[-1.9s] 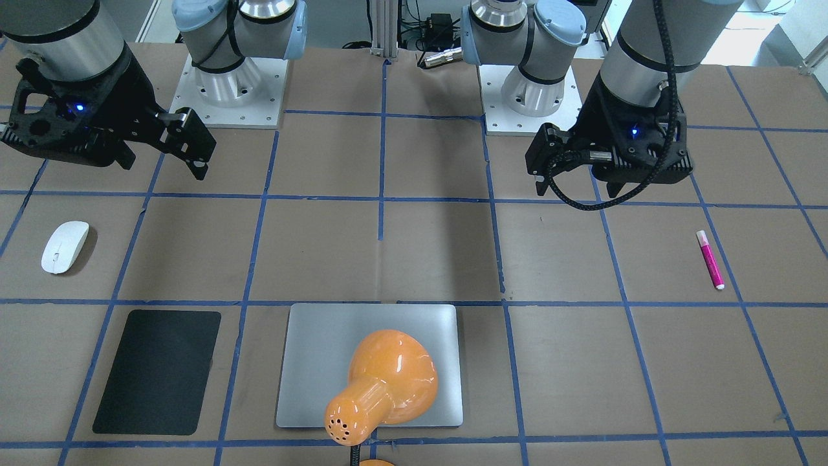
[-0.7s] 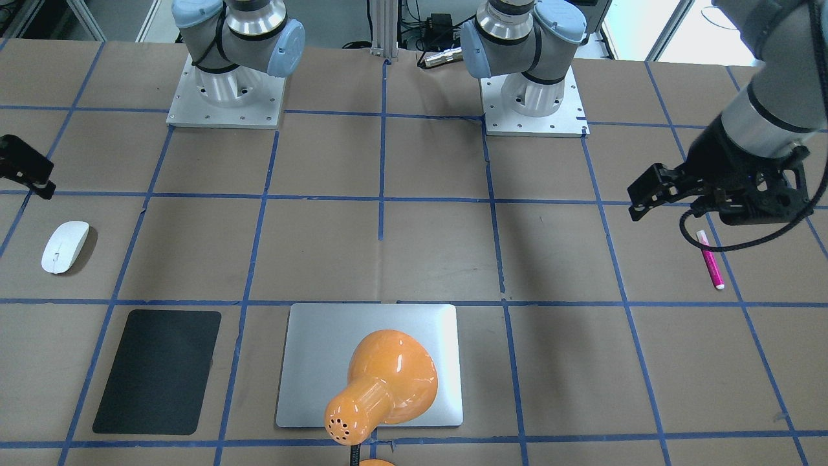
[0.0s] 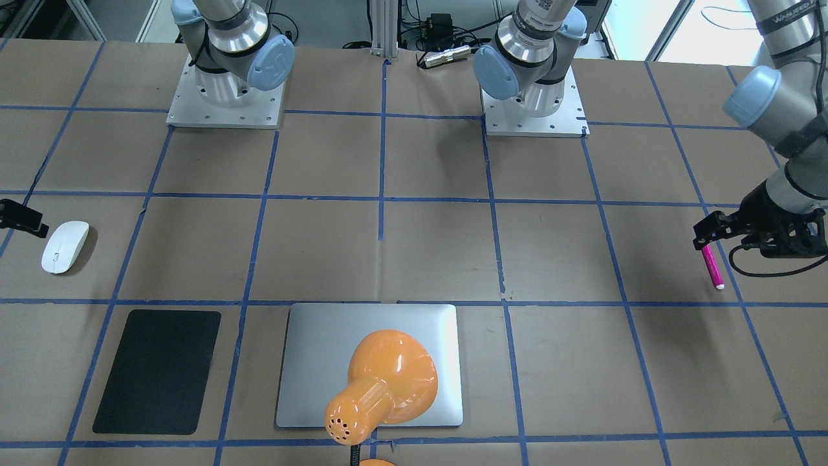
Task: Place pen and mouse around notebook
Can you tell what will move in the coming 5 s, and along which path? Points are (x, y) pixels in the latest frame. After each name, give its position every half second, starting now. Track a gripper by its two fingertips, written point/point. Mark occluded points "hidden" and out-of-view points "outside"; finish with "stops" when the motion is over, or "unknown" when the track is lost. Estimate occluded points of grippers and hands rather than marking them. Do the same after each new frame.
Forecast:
white computer mouse: (65, 247) (65, 247) (65, 247) (63, 247) (53, 249) (24, 269) (47, 333) (91, 348) (135, 362) (157, 369) (157, 369)
pink pen: (710, 260) (710, 260) (710, 260) (710, 260) (711, 260) (717, 257) (700, 236) (600, 237) (497, 238) (432, 243) (401, 251)
robot's left gripper: (741, 246)/(696, 246) (748, 251)/(704, 253) (745, 257)/(705, 258) (731, 262)/(700, 262) (722, 263)/(705, 263) (721, 261)/(713, 261) (699, 240)/(691, 240) (618, 225)/(611, 227) (492, 229)/(486, 234) (423, 247)/(420, 254) (400, 254)/(399, 262)
robot's right gripper: (43, 234)/outside (70, 244)/(25, 240) (79, 249)/(37, 245) (81, 251)/(42, 247) (74, 252)/(46, 249) (37, 275)/(4, 274) (70, 334)/(32, 335) (149, 362)/(116, 360) (178, 371)/(146, 369) (177, 371)/(141, 369) (173, 354)/(122, 350)

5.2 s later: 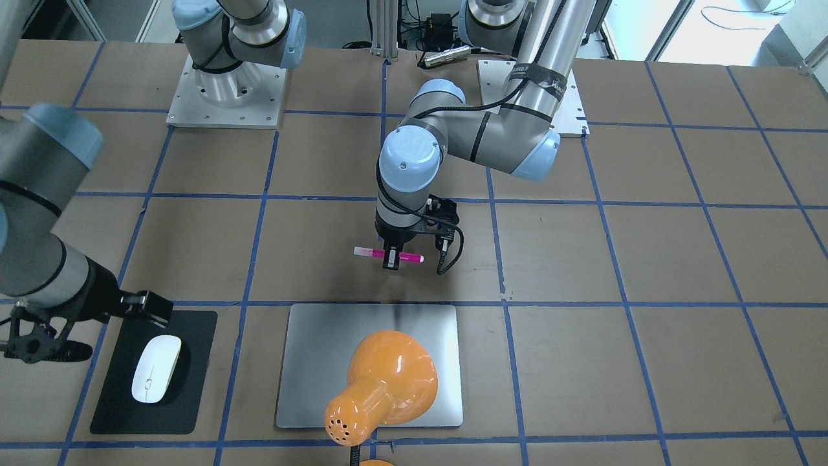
pink pen: (388, 255) (378, 251) (371, 249) stops
robot's left gripper: (393, 253)/(391, 260) (376, 243)/(375, 252) (395, 235)/(388, 266) (460, 238)/(437, 272) (568, 210)/(529, 233) (633, 176)/(581, 188) (627, 173)/(571, 182) (580, 177)/(520, 182) (570, 181)/(510, 184) (582, 180)/(521, 181) (586, 181)/(526, 186)
robot's right gripper: (168, 323)/(113, 319) (192, 221)/(131, 218) (211, 150)/(148, 144) (203, 157)/(135, 149) (233, 184)/(163, 181) stops

